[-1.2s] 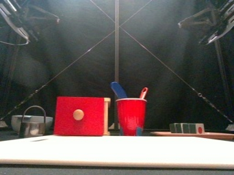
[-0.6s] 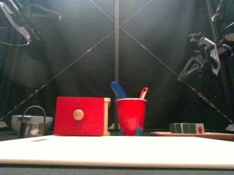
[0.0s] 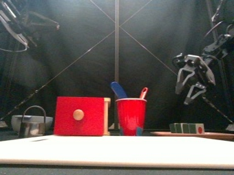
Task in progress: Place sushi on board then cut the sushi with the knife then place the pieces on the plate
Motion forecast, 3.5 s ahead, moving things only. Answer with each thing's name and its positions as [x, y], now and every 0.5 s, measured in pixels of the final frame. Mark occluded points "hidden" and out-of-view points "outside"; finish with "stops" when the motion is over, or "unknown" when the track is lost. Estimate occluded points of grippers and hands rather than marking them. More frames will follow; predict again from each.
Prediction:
green toy sushi roll: [187, 128] [186, 129] [185, 128] [185, 128] [184, 128] [188, 112] [185, 110] [180, 112]
robot's left gripper: [48, 26] [49, 35] [49, 36] [48, 37] [48, 39] [48, 40] [48, 41] [49, 43]
robot's right gripper: [185, 92] [188, 112] [186, 117] [186, 122] [188, 125] [189, 109] [199, 94] [190, 103]

